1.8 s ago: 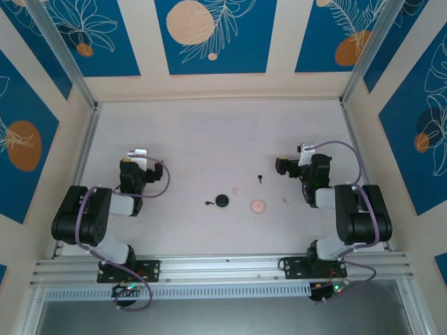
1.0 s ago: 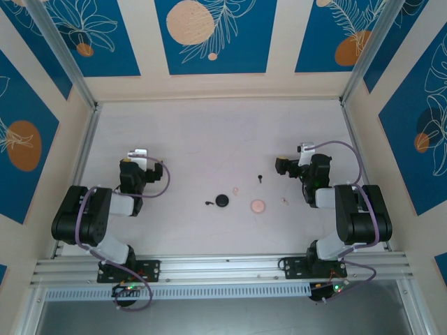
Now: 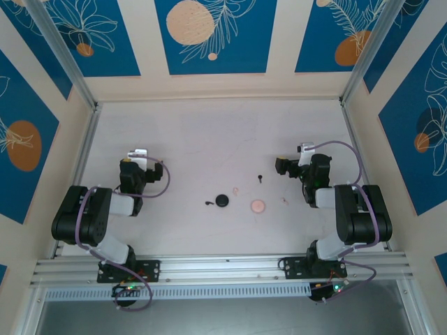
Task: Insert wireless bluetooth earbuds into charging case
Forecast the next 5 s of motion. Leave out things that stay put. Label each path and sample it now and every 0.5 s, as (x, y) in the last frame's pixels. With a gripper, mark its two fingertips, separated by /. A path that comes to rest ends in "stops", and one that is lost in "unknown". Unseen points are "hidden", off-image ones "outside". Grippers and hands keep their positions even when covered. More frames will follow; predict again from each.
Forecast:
pink round charging case: (258, 206) (258, 206) (258, 206) (258, 206) (258, 206) (258, 206) (259, 206) (258, 202) (251, 188) hidden (235, 165)
robot's left gripper: (132, 159)/(156, 160) (133, 158)/(157, 160) (135, 137)/(157, 139) (178, 156)/(196, 163) (187, 176)/(203, 181) (187, 176)/(204, 181) (187, 177)/(204, 182) (188, 177)/(204, 181) (202, 170)/(214, 177) (209, 168)/(218, 179) (218, 172)/(224, 183)
robot's right gripper: (285, 157)/(307, 157) (285, 157)/(307, 157) (287, 136)/(311, 138) (268, 172)/(289, 174) (260, 198)/(278, 199) (256, 201)/(272, 202) (257, 207)/(271, 207) (258, 206)/(269, 206) (248, 182)/(258, 185) (240, 167)/(247, 170) (237, 160)/(243, 162)

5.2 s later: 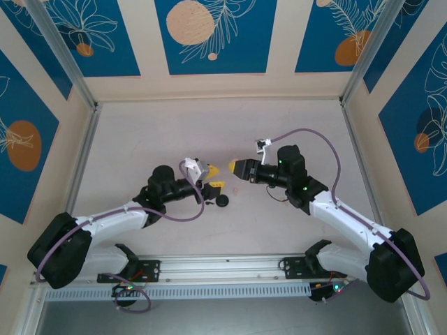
pink round charging case: (235, 165) (228, 169) (225, 172) (226, 174) (227, 176) (230, 179) (233, 183) (234, 183) (235, 184) (234, 190) (230, 194)
robot's left gripper: (220, 171)/(225, 182) (221, 169)/(226, 180) (221, 170)/(226, 178) (222, 172)/(225, 176) (224, 177)/(226, 180) (231, 183)/(232, 186) (233, 186)/(233, 189) (234, 185)/(234, 188) (233, 183)/(234, 191) (227, 182)/(230, 197) (226, 188)/(227, 201)
robot's right gripper: (234, 162)/(240, 164) (226, 166)/(232, 168) (222, 167)/(228, 169) (222, 167)/(227, 169) (226, 167)/(235, 167) (247, 174)/(253, 164) (247, 184)/(248, 172) (238, 186)/(237, 176) (237, 185)/(237, 181) (238, 193)/(238, 188) (236, 194)/(235, 190)

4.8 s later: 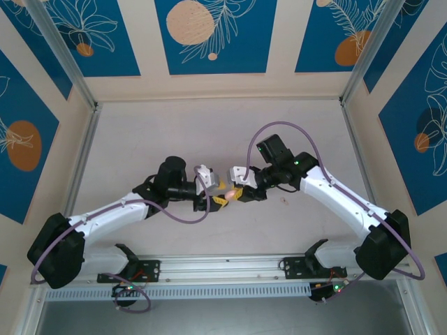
robot's left gripper: (226, 187)/(227, 201) (227, 190)/(228, 201) (229, 193)/(229, 196) (232, 189)/(232, 192) (233, 189)/(233, 192) (232, 186)/(233, 196) (231, 189)/(232, 199) (231, 192)/(231, 195) stops
robot's right gripper: (237, 194)/(236, 190) (233, 195)/(233, 191) (236, 194)/(235, 186) (243, 193)/(243, 182) (240, 191)/(239, 183) (236, 190)/(236, 187) (237, 190)/(237, 186) (238, 190)/(238, 186) (236, 190)/(236, 180) (238, 181)/(240, 172) (241, 176)/(244, 167)

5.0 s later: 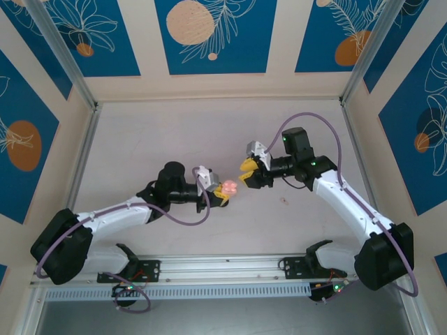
pink round charging case: (229, 188) (219, 190) (212, 189) (210, 189) (209, 189) (209, 190) (210, 192) (217, 194) (224, 187) (226, 185) (226, 182)
pink earbud: (235, 191) (235, 191) (235, 191) (235, 191) (235, 191) (236, 191) (237, 192) (246, 191) (244, 185) (241, 179) (234, 181)
robot's left gripper: (229, 192)/(229, 195) (219, 193)/(220, 196) (212, 192)/(214, 195) (209, 191)/(211, 194) (209, 192)/(210, 195) (209, 192)/(210, 195) (209, 196)/(210, 199) (216, 197)/(218, 200) (224, 190)/(225, 193) (226, 188)/(228, 190) (227, 186)/(229, 188)
robot's right gripper: (242, 176)/(244, 167) (246, 162)/(253, 158) (239, 173)/(247, 173) (235, 183)/(243, 182) (236, 187)/(244, 186) (237, 189)/(243, 188) (239, 189)/(243, 189) (249, 186)/(253, 186) (249, 179)/(252, 181) (246, 171)/(248, 173) (237, 169)/(240, 170)

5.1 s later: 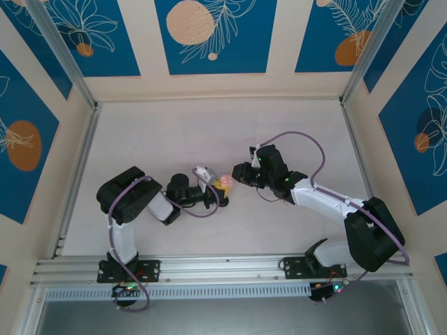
robot's right gripper: (237, 170)/(239, 171) (234, 171)/(237, 172) (234, 171)/(236, 172) (233, 173)/(236, 174) (232, 174)/(235, 175) (232, 175)/(236, 176) (233, 174)/(240, 176) (242, 164)/(250, 167) (238, 176)/(245, 179) (234, 179)/(239, 181) (230, 180)/(235, 181)

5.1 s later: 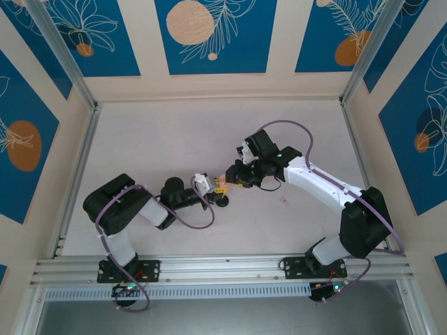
robot's right gripper: (230, 179)/(234, 181) (228, 179)/(233, 180) (227, 179)/(232, 180) (224, 180)/(231, 181) (224, 178)/(232, 180) (227, 178)/(234, 179) (252, 175)/(259, 176) (282, 186)/(290, 188) (283, 194)/(292, 198) (280, 198)/(290, 201) (277, 202)/(287, 205)

